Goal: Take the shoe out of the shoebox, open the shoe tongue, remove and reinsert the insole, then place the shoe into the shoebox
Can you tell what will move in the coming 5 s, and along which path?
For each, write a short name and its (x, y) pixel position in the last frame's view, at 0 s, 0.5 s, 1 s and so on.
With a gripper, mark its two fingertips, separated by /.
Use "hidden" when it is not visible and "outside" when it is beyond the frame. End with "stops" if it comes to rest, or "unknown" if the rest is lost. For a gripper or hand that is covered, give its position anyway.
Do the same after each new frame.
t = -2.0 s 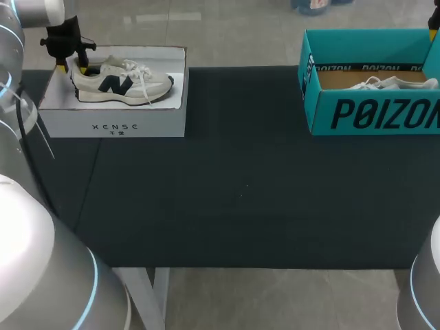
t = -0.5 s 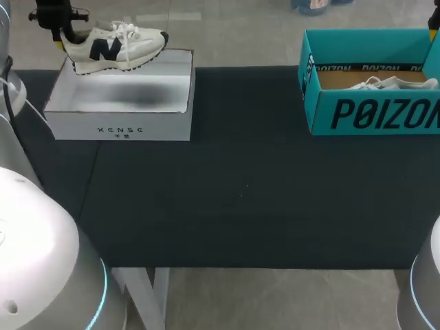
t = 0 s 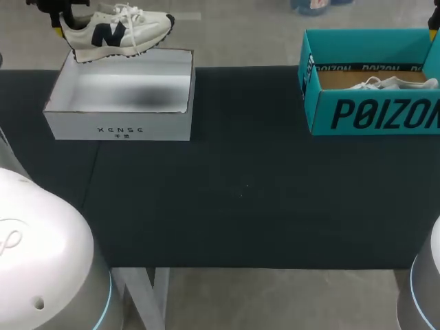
white sneaker with black logo: (115, 34) (119, 37) (146, 44) (182, 73) (206, 100) (232, 135) (243, 158) (251, 176) stops
black insole: hidden hidden hidden hidden hidden (236, 144) (242, 158) (249, 175) stops
robot's left gripper: (67, 36)/(64, 36) (67, 39)/(64, 39) (94, 44)/(91, 44) (128, 74)/(125, 73) (147, 102)/(143, 102) (176, 129)/(173, 129) (188, 154)/(185, 154) (193, 169)/(190, 168) (204, 170)/(188, 170) (212, 151)/(177, 153) (206, 138)/(172, 145)

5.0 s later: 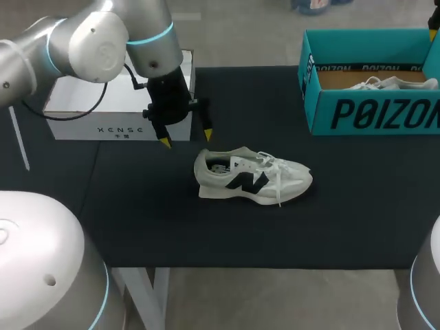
robot's left gripper: (206, 138)/(172, 145) (206, 133)/(174, 145) (198, 122)/(172, 141) (192, 121)/(179, 142) (172, 141)/(172, 161) (181, 153)/(174, 176) (190, 150)/(182, 173) (190, 150)/(181, 173) (191, 145)/(183, 169) (184, 145)/(176, 169) (185, 149)/(182, 174)

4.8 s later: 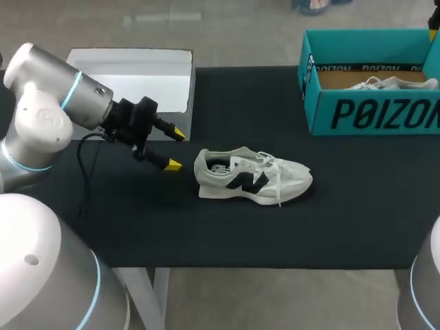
robot's left gripper: (182, 142)/(179, 166) (191, 150)/(192, 174) (204, 162)/(202, 184) (211, 170)/(209, 191) (215, 170)/(216, 192) stops
robot's right gripper: (432, 39)/outside (432, 39)/outside (432, 39)/outside (432, 39)/outside (432, 39)/outside (432, 39)/outside (432, 39)/outside (415, 41)/outside (375, 64)/(408, 68) (374, 67)/(407, 70) (324, 92)/(360, 96)

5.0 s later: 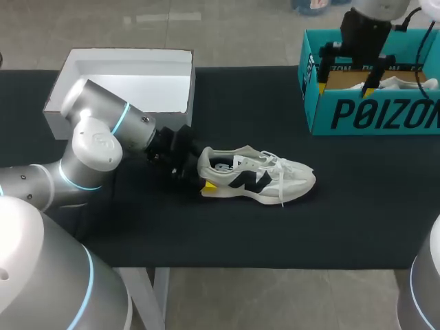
robot's right gripper: (324, 92)/(360, 96) (299, 130)/(333, 137) (296, 140)/(330, 145) (258, 146)/(295, 148) (241, 156)/(277, 152) (232, 159)/(266, 153) (228, 163)/(261, 155) (237, 169)/(268, 161) (256, 159)/(263, 157) (292, 152)/(293, 152) (304, 166)/(306, 166)

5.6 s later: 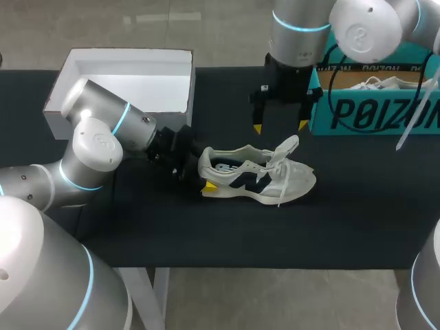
robot's right gripper: (260, 132)/(294, 128) (250, 127)/(280, 121) (240, 131)/(251, 122) (244, 125)/(244, 125) (229, 131)/(229, 131) (244, 152)/(244, 152) (243, 154)/(243, 153) (240, 161)/(240, 161) (245, 168)/(245, 167) (247, 163)/(247, 161) (247, 172)/(247, 165)

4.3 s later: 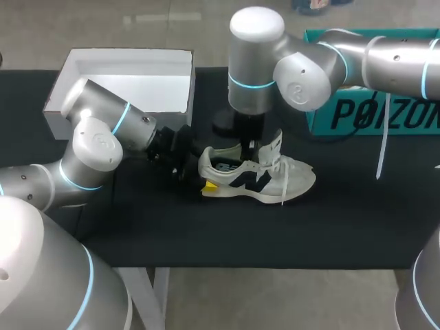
black insole: (254, 175) (254, 175) (254, 176) (253, 178) (254, 173) (249, 163) (236, 145) (231, 124) (230, 119) (235, 96) (245, 100)
robot's right gripper: (246, 164)/(246, 164) (247, 169)/(248, 162) (245, 179)/(245, 171) (245, 175)/(245, 174) (247, 164)/(247, 164) (257, 153)/(257, 153) (232, 135)/(232, 135) (231, 111)/(231, 111) (231, 107)/(231, 106) (236, 83)/(236, 83) (249, 83)/(249, 83)

